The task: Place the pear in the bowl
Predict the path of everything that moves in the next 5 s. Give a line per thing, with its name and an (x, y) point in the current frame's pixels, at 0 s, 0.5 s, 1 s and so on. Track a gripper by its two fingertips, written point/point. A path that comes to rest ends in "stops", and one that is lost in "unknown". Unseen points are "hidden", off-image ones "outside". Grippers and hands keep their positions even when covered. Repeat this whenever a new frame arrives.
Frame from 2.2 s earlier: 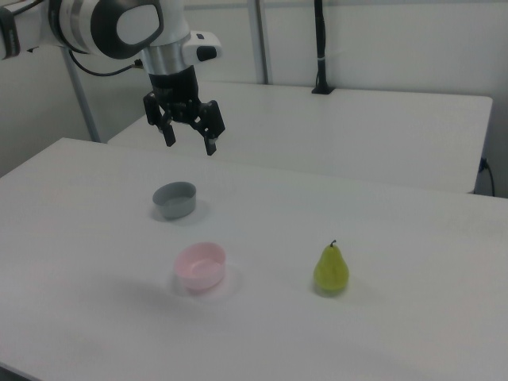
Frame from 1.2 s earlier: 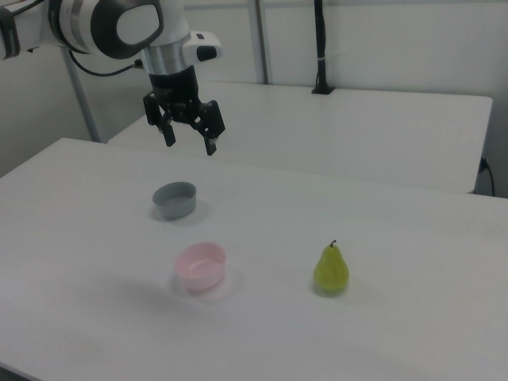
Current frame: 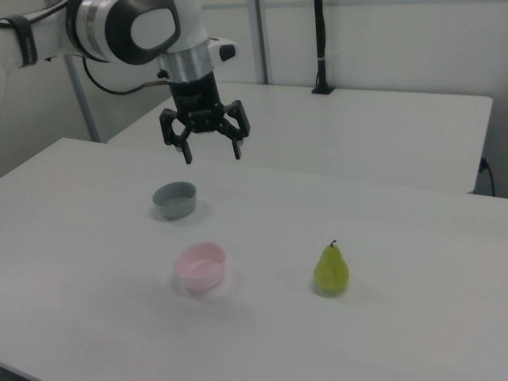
green pear: (331, 270) (331, 270) (331, 270) (331, 270) (331, 270) (331, 270) (331, 270) (331, 270) (329, 269) (328, 269) (314, 250)
gripper: (238, 157)/(193, 162) (271, 171)/(228, 176) (304, 191)/(262, 196) (328, 221)/(285, 223) (337, 239)/(295, 239) (345, 249)/(304, 250) (351, 257)/(310, 258) (349, 262)/(312, 262) (345, 265)/(318, 266) (344, 267)/(317, 267) (336, 251)/(308, 250)

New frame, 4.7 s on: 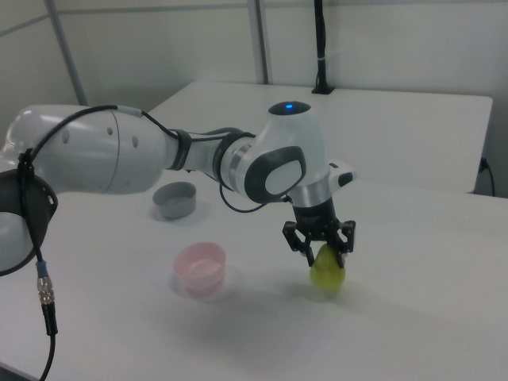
green pear: (327, 268) (304, 237) (277, 209) (243, 185) (213, 173) (183, 162) (184, 187) (188, 215) (192, 238) (196, 247) (201, 256)
gripper: (342, 265)/(315, 265) (326, 237)/(298, 236) (294, 208)/(265, 207) (259, 183)/(232, 181) (228, 162)/(202, 159) (196, 158)/(170, 155) (198, 191)/(173, 187) (203, 222)/(180, 218) (207, 239)/(184, 236) (213, 247)/(190, 245) (214, 253)/(191, 251)

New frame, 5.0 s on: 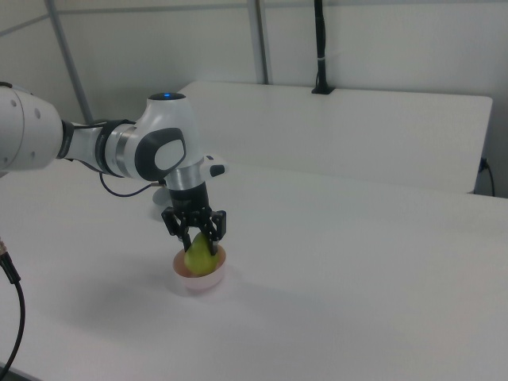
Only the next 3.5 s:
gripper: (214, 252)/(191, 250) (219, 252)/(186, 248) (222, 245)/(187, 242) (225, 217)/(189, 214) (227, 186)/(189, 182) (230, 160)/(192, 157) (217, 154)/(182, 145) (211, 156)/(174, 147)

